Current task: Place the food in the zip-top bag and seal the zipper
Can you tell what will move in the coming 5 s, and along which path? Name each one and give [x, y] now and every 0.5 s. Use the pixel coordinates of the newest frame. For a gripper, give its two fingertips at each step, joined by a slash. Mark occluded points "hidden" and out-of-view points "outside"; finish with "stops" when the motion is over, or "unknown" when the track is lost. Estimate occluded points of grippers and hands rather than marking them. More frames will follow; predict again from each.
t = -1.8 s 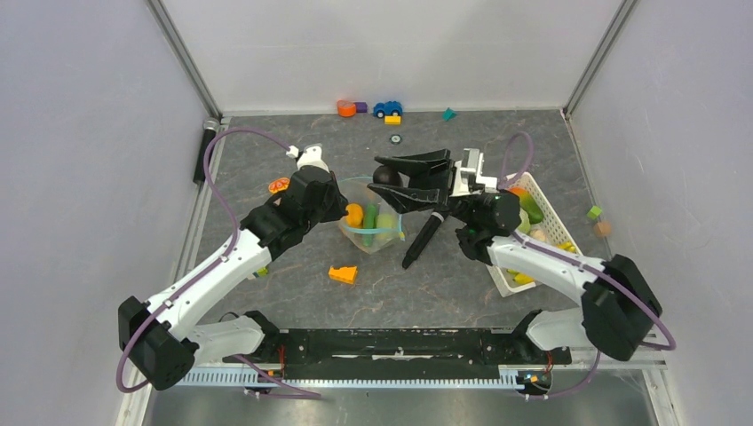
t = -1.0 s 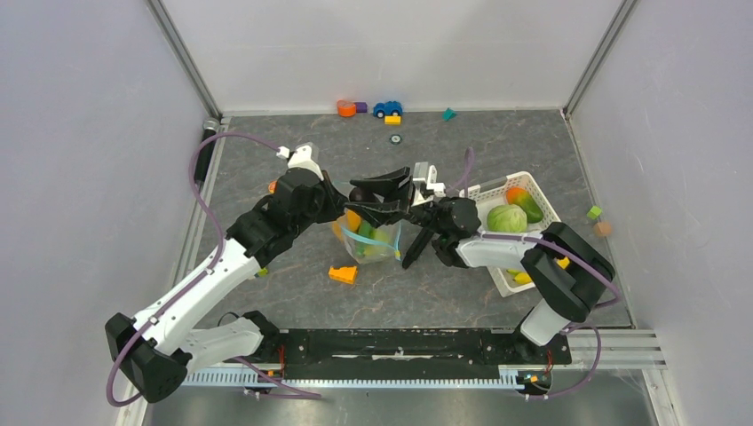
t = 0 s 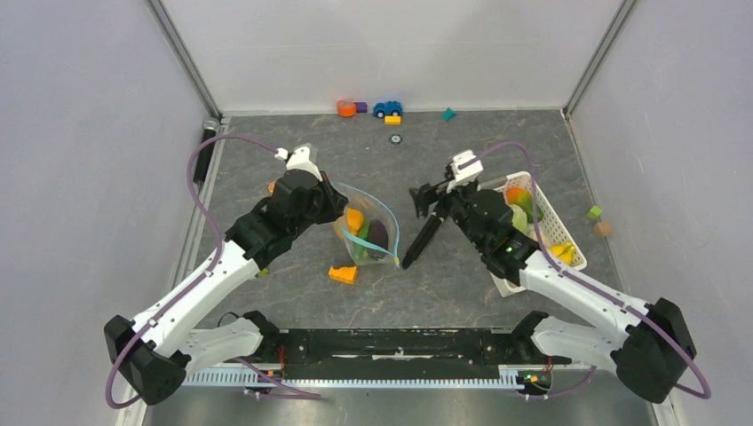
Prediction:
clear zip-top bag: [366, 225] [367, 225] [358, 216] [355, 211] [358, 214] [357, 215] [358, 215] [361, 214] [362, 215] [366, 218] [375, 219]
dark purple fruit: [376, 234] [378, 235] [366, 224] [363, 219] [367, 222] hidden [372, 235] [376, 232] hidden hidden hidden
green cabbage: [511, 219] [506, 223] [507, 224] [516, 213] [480, 195] [405, 206] [373, 210] [375, 199] [373, 205] [372, 213] [376, 215]
yellow-orange fruit: [353, 219] [355, 219] [350, 201] [348, 196] [350, 202] [349, 204] [336, 211] [328, 216] [333, 214] hidden hidden
green cucumber: [362, 238] [364, 238] [353, 223] [350, 217] [354, 222] [354, 226] [352, 229] [354, 228] [355, 230] [355, 233] [363, 232]
light green fruit: [374, 249] [375, 250] [358, 237] [348, 230] [349, 232] hidden [356, 240] [360, 238] [361, 239] [362, 242] [371, 241]
left gripper: [345, 205]/[347, 201] [347, 205]/[350, 201] [347, 191]/[350, 188] [349, 185]/[352, 181] [351, 189]/[354, 186] [349, 193]/[352, 189] [348, 194]/[351, 190] [351, 193]/[355, 188] [355, 193]/[359, 188] [361, 195]/[365, 191] [368, 195]/[372, 191]
right gripper: [412, 189]/[420, 215] [466, 210]/[486, 221] [496, 222]/[520, 225] [512, 216]/[533, 214] [487, 193]/[488, 196] [420, 194]/[408, 210] [387, 196]/[374, 213] [388, 190]/[374, 203] [388, 200]/[375, 217] [380, 209]/[373, 230] [374, 205]/[377, 228]

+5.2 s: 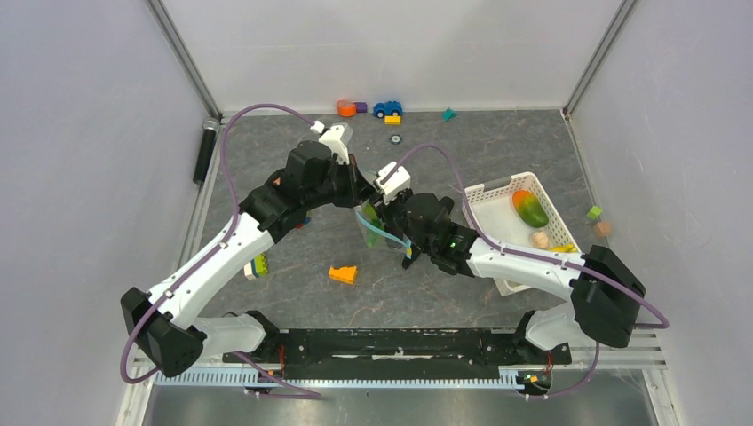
clear zip-top bag: [380, 219] [381, 218] [380, 202] [388, 210] [392, 214] stops
green cabbage: [379, 214] [379, 213] [386, 202] [387, 200] [385, 209] [380, 211] stops
orange-green mango: [529, 208] [529, 208] [529, 208] [529, 208] [529, 208] [529, 208] hidden hidden hidden [526, 196] [517, 190]
yellow-orange fruit: hidden hidden [368, 207] [370, 213] [370, 228] [362, 233] stops
green cucumber: [371, 229] [373, 228] [382, 212] [389, 224] [387, 236] [384, 238] stops
light green fruit: [376, 238] [380, 238] [391, 225] [404, 232] [408, 247] [404, 251] [404, 251] [404, 251] [401, 252] stops
right gripper: [374, 201]/[384, 224] [375, 202]/[385, 224] [378, 186]/[387, 212] [368, 192]/[379, 216] [381, 196]/[399, 220] [448, 176]/[459, 199] [501, 216]/[551, 217] [502, 222]/[551, 220] [510, 220]/[550, 215] [514, 216]/[541, 211] [507, 208]/[529, 204]

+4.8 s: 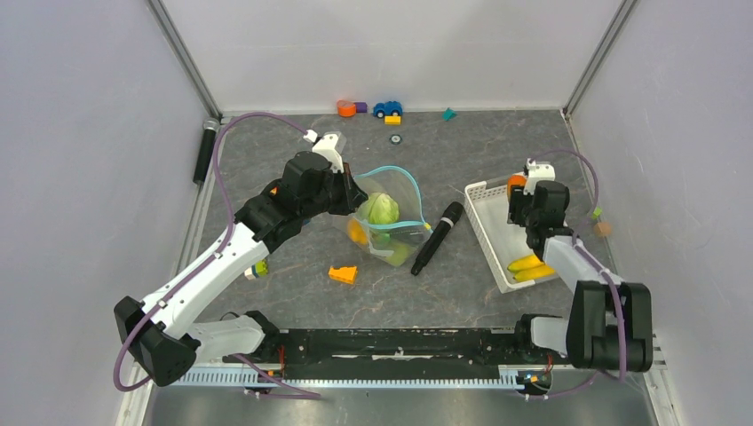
orange-green mango: [521, 193] [504, 181] [446, 167] [371, 199] [373, 197] [384, 198] [385, 199] [392, 199] stops
right gripper: [511, 212]/[533, 208] [497, 199]/[516, 195] [460, 169]/[439, 186] [385, 191]/[373, 219] [387, 192]/[376, 215] [396, 195]/[388, 215] [399, 196]/[392, 215] [387, 210]/[407, 230] [444, 164]/[450, 193] [488, 219]/[542, 216] [492, 250]/[540, 247]

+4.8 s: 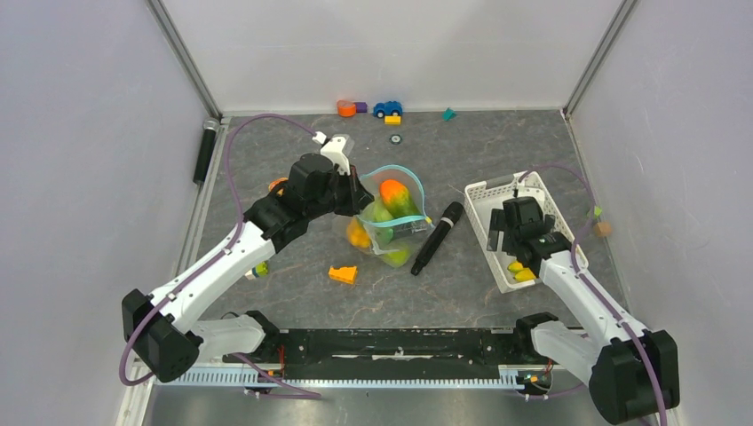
yellow banana bunch: [539, 266] [537, 267] [534, 268] [531, 264] [527, 260] [524, 256] [524, 251] [530, 246] [531, 244] [530, 238] [521, 218]
right gripper: [491, 249]/[540, 245] [495, 251]/[541, 251] [499, 253]/[542, 256] [499, 251]/[537, 255] [499, 249]/[532, 253] [498, 247]/[527, 253] [499, 240]/[535, 246] [508, 227]/[550, 230] [511, 231]/[545, 232] [512, 234]/[539, 235] [504, 209]/[526, 222]

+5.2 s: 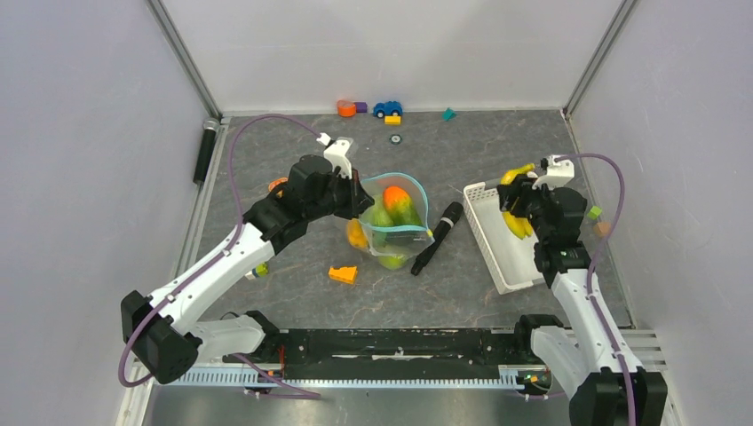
clear zip-top bag: [391, 221] [382, 222] [383, 226] [381, 233] [378, 232] [374, 228] [374, 224] [377, 217] [386, 219] stops
green cabbage: [380, 217] [372, 218] [374, 221] [370, 229] [368, 230] [367, 228] hidden hidden hidden hidden [383, 209]
yellow banana bunch: [516, 201] [412, 177] [375, 184] [376, 205] [380, 217] [382, 223] [386, 223] [389, 220] [396, 221] stops
yellow-orange fruit: [358, 234] [347, 238] [349, 238] [348, 238] [345, 237] [340, 232] [338, 225] [341, 218] [351, 222] [345, 226] [344, 225]
green cucumber: [379, 238] [371, 239] [372, 241] [368, 246] [366, 247] [361, 244] [361, 239] [363, 233] [372, 235] stops
light green fruit: [392, 257] [381, 260] [382, 262] [376, 266] [371, 266] [367, 259] [367, 249] [371, 241] [384, 248] [375, 256] [389, 249]
left gripper: [372, 205]/[375, 201] [365, 206]/[368, 202] [362, 209]/[365, 205] [360, 214]/[364, 211] [361, 211]/[365, 208] [359, 211]/[363, 207] [363, 209]/[367, 206] [365, 206]/[369, 202] stops
right gripper: [500, 189]/[518, 213] [420, 167]/[400, 194] [385, 173]/[367, 204] [383, 195]/[367, 222] [387, 209]/[371, 234] [381, 212]/[369, 235] [381, 210]/[374, 235] [376, 207]/[378, 233] [375, 207]/[395, 231] [402, 207]/[415, 220] [424, 204]/[427, 209]

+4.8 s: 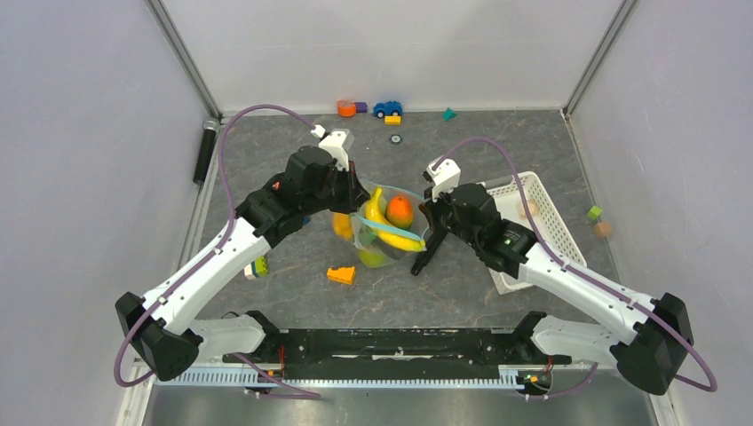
clear zip-top bag: [381, 225] [402, 219] [415, 215] [416, 214] [414, 215] stops
green cabbage: [378, 212] [394, 204] [405, 200] [406, 199] [403, 201] [397, 207] stops
orange-green mango: [400, 212] [407, 212] [411, 211] [412, 210] [416, 210] [424, 214] stops
yellow banana bunch: [391, 226] [401, 227] [407, 227] [409, 225] [409, 223] [406, 222] [406, 219] [407, 217] stops
black microphone: [437, 238] [459, 240] [472, 241] stops
yellow-orange fruit: [344, 225] hidden hidden hidden hidden hidden hidden hidden [381, 234] stops
green cucumber: [367, 238] hidden hidden hidden hidden [394, 239] stops
light green fruit: [373, 255] [425, 236] [453, 226] [453, 228] [445, 233] [427, 245] stops
left gripper: [367, 200]/[371, 197] [356, 207]/[361, 203] [353, 221]/[363, 212] [366, 232]/[376, 220] [376, 224]/[380, 219] [372, 215]/[375, 211] [372, 211]/[376, 208] [374, 209]/[377, 205] [376, 207]/[379, 203] stops
right gripper: [424, 208]/[427, 213] [424, 195]/[428, 199] [425, 186]/[429, 189] [427, 183]/[432, 187] [430, 186]/[435, 190] [432, 193]/[436, 198] [451, 197]/[469, 198] [474, 199]/[512, 196] [495, 202]/[546, 197] [503, 212]/[539, 210] [511, 222]/[533, 223]

